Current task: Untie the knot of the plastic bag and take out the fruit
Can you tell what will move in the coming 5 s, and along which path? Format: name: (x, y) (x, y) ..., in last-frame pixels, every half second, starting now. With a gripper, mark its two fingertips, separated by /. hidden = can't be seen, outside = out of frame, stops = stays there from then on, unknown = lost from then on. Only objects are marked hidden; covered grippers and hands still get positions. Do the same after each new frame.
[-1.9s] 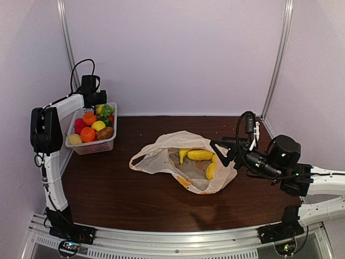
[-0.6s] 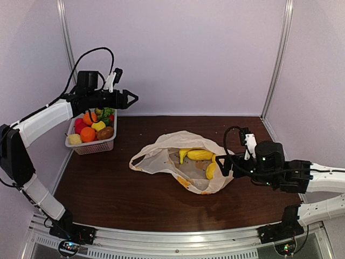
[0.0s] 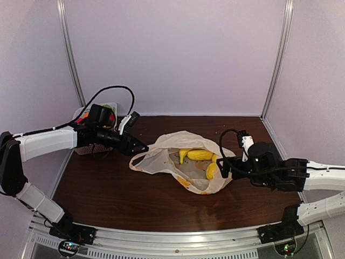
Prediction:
bumpy yellow fruit: (212, 171) (212, 171) (213, 171) (213, 171) (213, 172) hidden (215, 165) (207, 157) (198, 153) (191, 150) (185, 154)
robot's left gripper: (141, 144)/(148, 149) (147, 153)/(154, 158) (152, 156)/(152, 156) (155, 157)/(155, 157) (155, 157)/(155, 157) (155, 157)/(155, 157) (155, 157)/(155, 157) (154, 156)/(154, 156) (145, 142)/(153, 150) (149, 128)/(155, 153) (173, 139)/(177, 170)
robot's right gripper: (217, 161)/(238, 158) (214, 162)/(235, 159) (209, 160)/(225, 156) (192, 161)/(206, 157) (202, 168)/(217, 164) (209, 171)/(227, 167) (209, 171)/(223, 168) (202, 159)/(214, 157) (194, 159)/(200, 156) (191, 155)/(193, 152) (184, 162)/(184, 157)

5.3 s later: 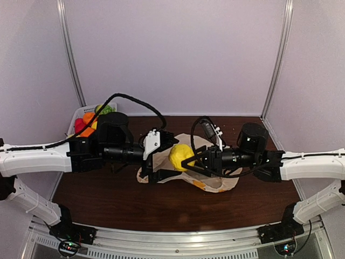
bumpy yellow fruit: (182, 157) (180, 159) (179, 160) (173, 151) (145, 125) (110, 106) (109, 111) (107, 117) (107, 120) stops
robot's left gripper: (178, 142)/(181, 173) (180, 147)/(182, 173) (180, 150)/(181, 174) (177, 151)/(179, 174) (140, 112)/(150, 125) (98, 101)/(111, 105) (105, 111)/(117, 114) (106, 118)/(119, 119) (103, 118)/(118, 119) (101, 116)/(117, 118) (94, 99)/(111, 101)
robot's right gripper: (182, 164)/(182, 159) (179, 166)/(180, 161) (179, 166)/(180, 161) (185, 157)/(189, 151) (211, 144)/(216, 139) (217, 147)/(222, 141) (219, 148)/(225, 142) (218, 149)/(224, 144) (218, 151)/(224, 145) stops

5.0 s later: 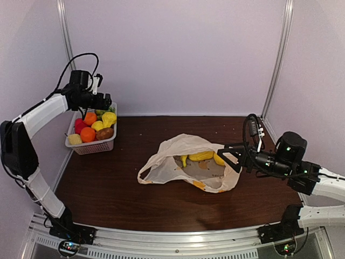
cream plastic bag: (191, 163) (191, 163) (191, 164) (191, 164) (193, 166) (201, 172) (203, 173) (202, 173) (200, 174) (199, 176) (196, 176)
smooth yellow lemon: (220, 159) (220, 159) (220, 159) (220, 159) (219, 158) (213, 157) (207, 159) (207, 159) (207, 159) hidden hidden
robot's left gripper: (94, 101)/(112, 103) (134, 112)/(147, 123) (156, 139)/(165, 150) (160, 148)/(169, 158) (165, 153)/(167, 156) (180, 165)/(180, 165) (187, 168)/(187, 168) (187, 168)/(187, 168) (187, 168)/(187, 168) (186, 171)/(186, 171) (185, 171)/(185, 171)
robot's right gripper: (218, 151)/(225, 146) (227, 149)/(244, 148) (230, 167)/(244, 167) (229, 170)/(238, 170) (231, 170)/(233, 170) (233, 163)/(233, 163) (231, 149)/(242, 150) (216, 163)/(223, 162) (190, 173)/(200, 172) (174, 176)/(188, 174) (171, 178)/(183, 175)

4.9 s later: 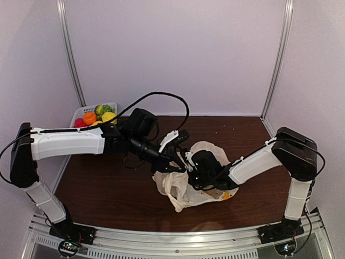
cream plastic bag: (196, 176) (198, 175) (197, 169) (196, 166) (195, 166) (196, 172) stops
bunch of bananas: hidden (192, 166) (198, 161) (202, 162) (204, 159) (215, 151) (209, 146) (204, 140) (199, 136) (194, 137) (189, 134)
smooth yellow lemon: hidden hidden (208, 159) hidden (219, 162) (220, 166) (220, 166) (220, 166) hidden hidden hidden
robot's left gripper: (185, 171)/(185, 171) (185, 170)/(185, 170) (178, 154)/(178, 154) (173, 149)/(173, 149) (172, 149)/(172, 149) (166, 136)/(179, 145) (181, 132)/(191, 136) (190, 133)/(195, 134) (187, 135)/(194, 135) (188, 136)/(192, 135) (186, 136)/(188, 135)
robot's right gripper: (170, 178)/(183, 175) (180, 175)/(183, 175) (192, 170)/(195, 169) (198, 176)/(201, 174) (200, 174)/(202, 172) (213, 165)/(215, 163) (207, 161)/(208, 158) (198, 159)/(200, 156) (195, 156)/(196, 152) (191, 160)/(192, 156) (190, 161)/(194, 151)

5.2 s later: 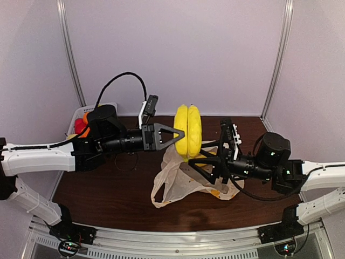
bunch of bananas: (188, 133) (136, 119) (98, 111) (96, 113) (96, 115) (96, 116) (95, 118) (93, 121) stops
robot's left gripper: (181, 134)/(183, 133) (122, 111)/(128, 110) (93, 110)/(99, 109) (92, 112)/(98, 111) (93, 115)/(99, 113) (92, 114)/(98, 113) (90, 115)/(96, 113) (88, 116)/(98, 113) (86, 114)/(98, 111) (81, 109)/(94, 106) (121, 120)/(133, 122)
robot's right gripper: (189, 162)/(196, 148) (200, 153)/(214, 142) (209, 148)/(226, 142) (214, 149)/(231, 143) (215, 150)/(232, 144) (214, 150)/(232, 145) (213, 151)/(231, 145) (213, 151)/(232, 146) (214, 152)/(232, 146) (219, 152)/(237, 147) (233, 153)/(252, 153)

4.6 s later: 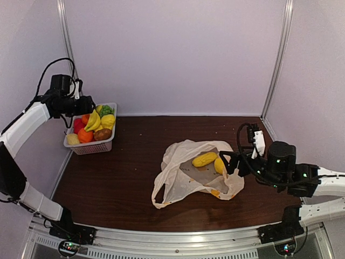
cream plastic bag: (196, 172) (196, 172) (196, 172) (197, 172) (197, 171) (197, 170) (196, 170) (197, 171) (198, 172) (201, 175) (203, 179)
robot's left gripper: (83, 109)/(96, 106) (128, 123)/(140, 125) (162, 150)/(175, 155) (166, 157)/(178, 161) (177, 159)/(179, 159) (180, 163)/(184, 164) (169, 154)/(183, 159) (176, 162)/(177, 162) (179, 163)/(179, 163) (184, 160)/(184, 160) (195, 176)/(195, 176)
robot's right gripper: (221, 153)/(240, 148) (233, 155)/(252, 155) (229, 161)/(244, 161) (228, 162)/(242, 162) (231, 162)/(235, 162) (227, 153)/(231, 153) (227, 153)/(231, 153) (225, 151)/(233, 151) (226, 155)/(233, 154) (208, 167)/(214, 166) (200, 165)/(210, 167)

